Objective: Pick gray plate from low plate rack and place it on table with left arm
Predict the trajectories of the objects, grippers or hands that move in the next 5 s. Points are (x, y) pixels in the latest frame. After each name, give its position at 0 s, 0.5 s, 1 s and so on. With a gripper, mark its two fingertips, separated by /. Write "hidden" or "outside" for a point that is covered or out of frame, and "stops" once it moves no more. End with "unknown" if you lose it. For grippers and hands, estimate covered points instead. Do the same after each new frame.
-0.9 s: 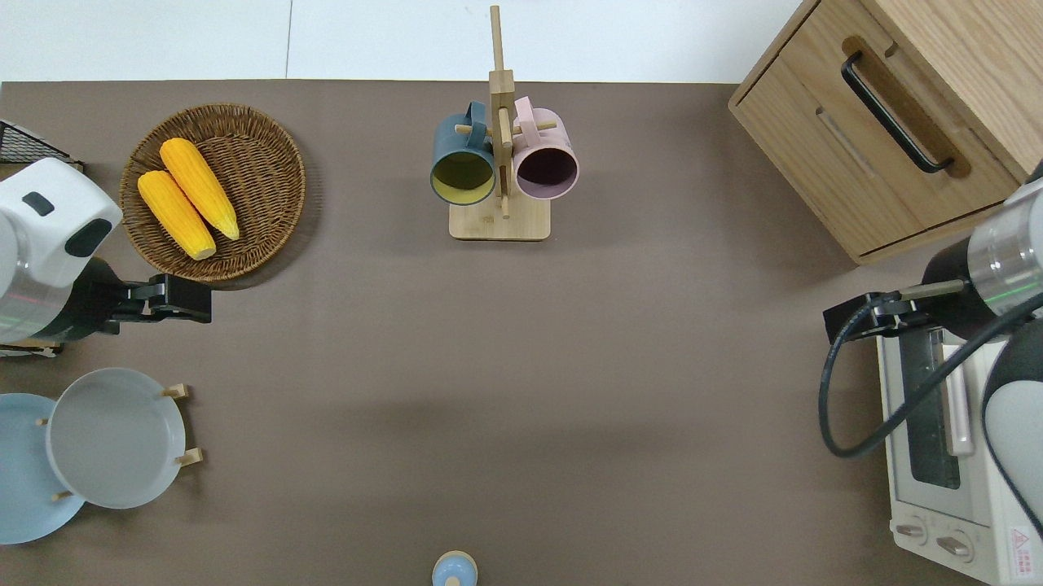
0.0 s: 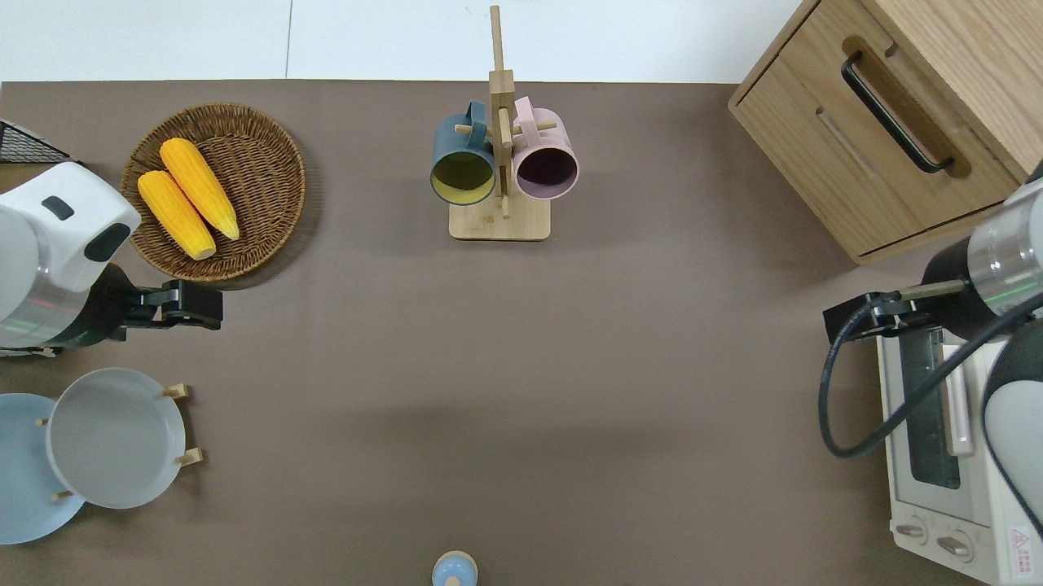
gray plate: (117, 438) (117, 438) (117, 438) (117, 438) (117, 438) (118, 437) (119, 437) (109, 431) (68, 430) (31, 430) (57, 425)
robot's left gripper: (213, 321)/(125, 332) (141, 349)/(40, 357) (67, 397)/outside (65, 424)/outside (83, 440)/(3, 455) (102, 445)/(68, 451) (92, 446)/(82, 448) (85, 442)/(76, 443) (39, 441)/(28, 443) outside (15, 438)/(4, 440)

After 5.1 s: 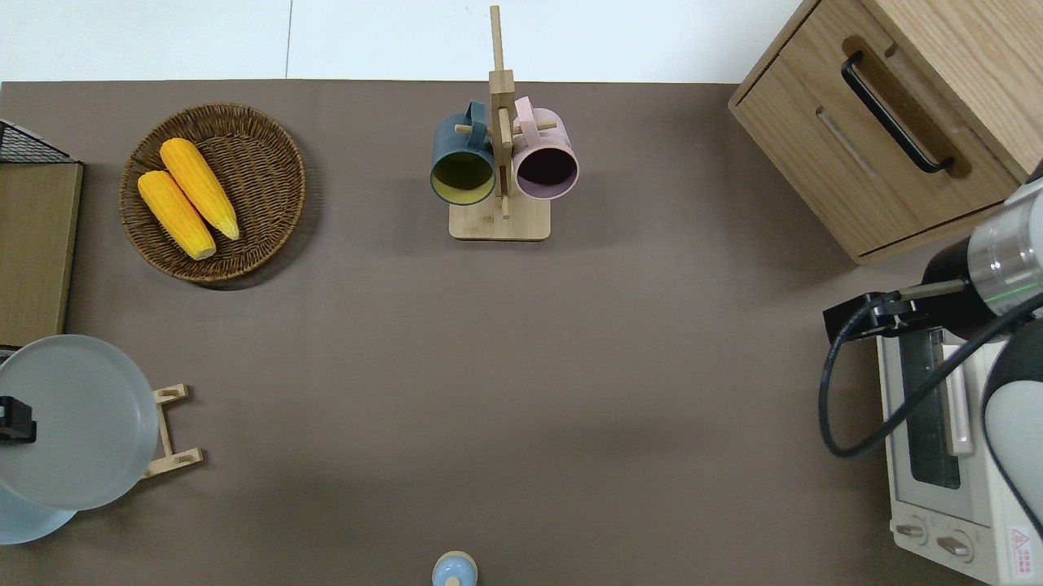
gray plate: (68, 423) (192, 408) (256, 398) (300, 393) (317, 396) (326, 393) (327, 391) (331, 389) (341, 387) stops
robot's left gripper: (37, 434)/(26, 436) (171, 413)/(163, 415) (239, 402)/(231, 404) (280, 398)/(273, 400) (296, 401)/(289, 403) (298, 396)/(290, 398) (313, 392)/(279, 401) (319, 386)/(262, 401) (271, 370)/(204, 378) (207, 332)/(130, 340) (199, 324)/(119, 333)

